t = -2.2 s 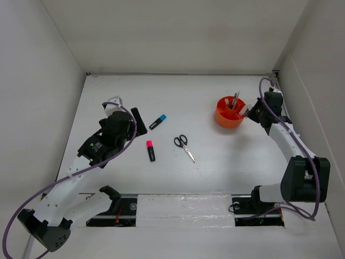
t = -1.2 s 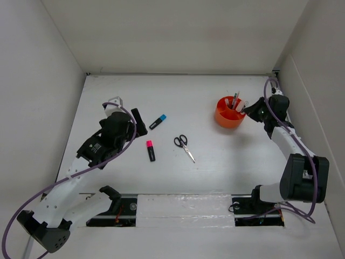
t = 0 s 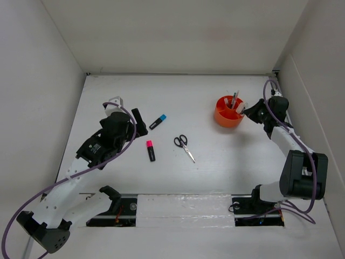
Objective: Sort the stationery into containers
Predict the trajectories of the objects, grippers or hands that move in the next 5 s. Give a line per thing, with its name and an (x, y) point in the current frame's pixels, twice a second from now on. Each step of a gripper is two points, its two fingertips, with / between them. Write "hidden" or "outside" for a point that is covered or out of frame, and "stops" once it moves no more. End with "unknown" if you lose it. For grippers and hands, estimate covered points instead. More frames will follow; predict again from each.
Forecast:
small pale pink stapler: (241, 108) (241, 108) (242, 109) (242, 109) (242, 110) (243, 110) (241, 112) (240, 114) (240, 115) hidden hidden
robot's left gripper: (123, 130)/(144, 124) (124, 130)/(144, 124) (124, 130)/(144, 124) (124, 130)/(144, 124) (124, 130)/(145, 124) (124, 130)/(145, 124) (124, 129)/(145, 124) (124, 129)/(145, 124) (124, 129)/(144, 124) (123, 131)/(144, 124) (135, 145)/(153, 138)
robot's right gripper: (245, 111)/(245, 111) (244, 112)/(244, 112) (246, 112)/(246, 112) (245, 112)/(245, 113) (243, 112)/(247, 115) (245, 113)/(246, 114) (245, 113)/(247, 115) (245, 114)/(247, 116) (241, 104)/(247, 107) (200, 123)/(210, 122) (204, 133)/(216, 131)

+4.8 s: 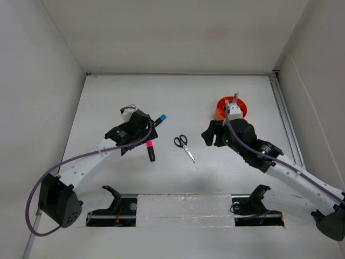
black highlighter with pink cap: (151, 151) (151, 151) (151, 151) (151, 151) (152, 147) (154, 142) (157, 114) (158, 77) (144, 78) (150, 82) (149, 88)
robot's left gripper: (134, 141)/(153, 133) (138, 148)/(155, 141) (140, 147)/(156, 141) (141, 147)/(155, 142) (148, 144)/(151, 143) (149, 141)/(151, 139) (152, 95)/(155, 93) (154, 71)/(157, 69) (144, 68)/(146, 66) (149, 73)/(152, 71) (148, 78)/(150, 77)
robot's right gripper: (202, 134)/(214, 132) (204, 135)/(216, 133) (201, 140)/(213, 137) (201, 140)/(213, 137) (202, 139)/(213, 137) (199, 140)/(210, 137) (193, 127)/(205, 125) (195, 93)/(204, 91) (179, 112)/(187, 108) (170, 113)/(179, 107) (157, 109)/(167, 104)

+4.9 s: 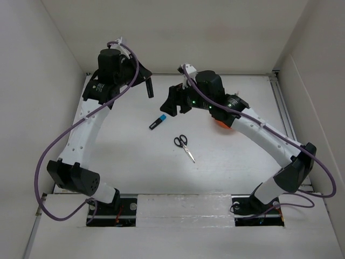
black highlighter with pink cap: (149, 85) (148, 94) (146, 97) (146, 99) (148, 99) (163, 97) (195, 86) (230, 78) hidden hidden hidden
robot's left gripper: (147, 74)/(150, 73) (147, 83)/(150, 82) (145, 87)/(148, 86) (145, 88)/(148, 87) (145, 88)/(148, 87) (142, 90)/(151, 87) (123, 78)/(141, 68) (126, 101)/(143, 91) (121, 107)/(139, 97) (122, 109)/(140, 99) (124, 110)/(141, 100)
robot's right gripper: (160, 108)/(170, 103) (151, 100)/(162, 98) (145, 97)/(155, 96) (141, 98)/(147, 97) (141, 97)/(145, 96) (143, 98)/(145, 97) (186, 85)/(189, 85) (229, 75)/(232, 75) (233, 77)/(237, 78) (232, 82)/(235, 83) (226, 88)/(229, 89)

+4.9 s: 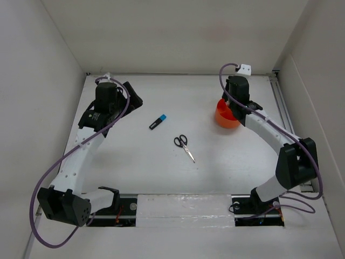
robot's right gripper: (227, 88)/(230, 89) (222, 89)/(225, 89) (221, 89)/(224, 89) (222, 88)/(225, 89) (222, 88)/(224, 89) (221, 91)/(224, 91) (221, 91)/(224, 92) (221, 91)/(224, 91) (221, 93)/(224, 93) (221, 93)/(224, 93) (223, 89)/(226, 89)

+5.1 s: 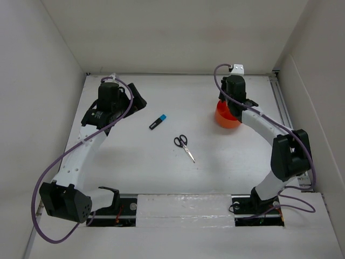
robot's left gripper: (128, 111)/(145, 102) (128, 111)/(145, 103) (128, 112)/(146, 104) (129, 112)/(146, 104) (129, 111)/(146, 103) (129, 111)/(147, 103) (130, 111)/(147, 104) (130, 111)/(147, 104) (130, 111)/(147, 104) (130, 106)/(147, 97) (145, 107)/(161, 102)
robot's right gripper: (222, 89)/(225, 90) (217, 96)/(220, 96) (216, 99)/(218, 99) (219, 98)/(221, 98) (221, 98)/(224, 97) (221, 98)/(224, 98) (222, 98)/(225, 98) (222, 100)/(225, 99) (219, 100)/(225, 100) (208, 87)/(221, 86) (188, 99)/(201, 95)

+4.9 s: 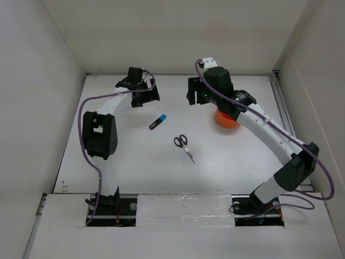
black highlighter with blue cap: (157, 122) (157, 122) (157, 122) (157, 122) (158, 122) (159, 122) (155, 116) (167, 90) (175, 92) stops
robot's left gripper: (143, 105)/(160, 100) (150, 117)/(166, 114) (151, 119)/(168, 119) (151, 120)/(165, 121) (155, 119)/(164, 119) (160, 119)/(162, 119) (151, 113)/(154, 112) (165, 84)/(168, 83) (175, 86)/(178, 85) stops
robot's right gripper: (188, 95)/(201, 92) (190, 106)/(202, 103) (190, 108)/(203, 104) (189, 110)/(202, 105) (191, 112)/(204, 107) (192, 111)/(205, 106) (187, 114)/(197, 110) (177, 106)/(184, 104) (174, 97)/(180, 96) (173, 91)/(178, 90) (173, 89)/(174, 89)

